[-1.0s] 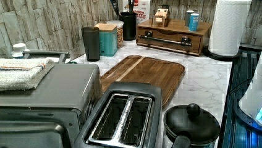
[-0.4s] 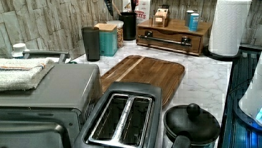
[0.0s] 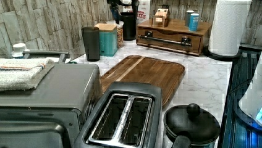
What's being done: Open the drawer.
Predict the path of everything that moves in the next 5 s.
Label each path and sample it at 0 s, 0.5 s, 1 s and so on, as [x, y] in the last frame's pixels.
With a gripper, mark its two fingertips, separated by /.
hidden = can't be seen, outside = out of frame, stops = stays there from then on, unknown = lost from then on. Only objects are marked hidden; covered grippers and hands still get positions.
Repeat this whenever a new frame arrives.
black robot gripper: [118, 24]/[134, 19] [129, 30]/[142, 25] [142, 33]/[151, 27] [147, 32]/[156, 26] [152, 31]/[160, 25] [152, 34]/[161, 27] [154, 41]/[162, 34] [156, 49]/[164, 41] [156, 50]/[164, 43] [155, 51]/[163, 43] [150, 54]/[158, 45]

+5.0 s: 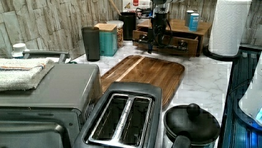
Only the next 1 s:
wooden drawer with black bar handle: [169, 39] [163, 43] [160, 46]
black robot gripper: [150, 54]/[158, 45] [143, 62]/[152, 52] [140, 65]/[149, 56]

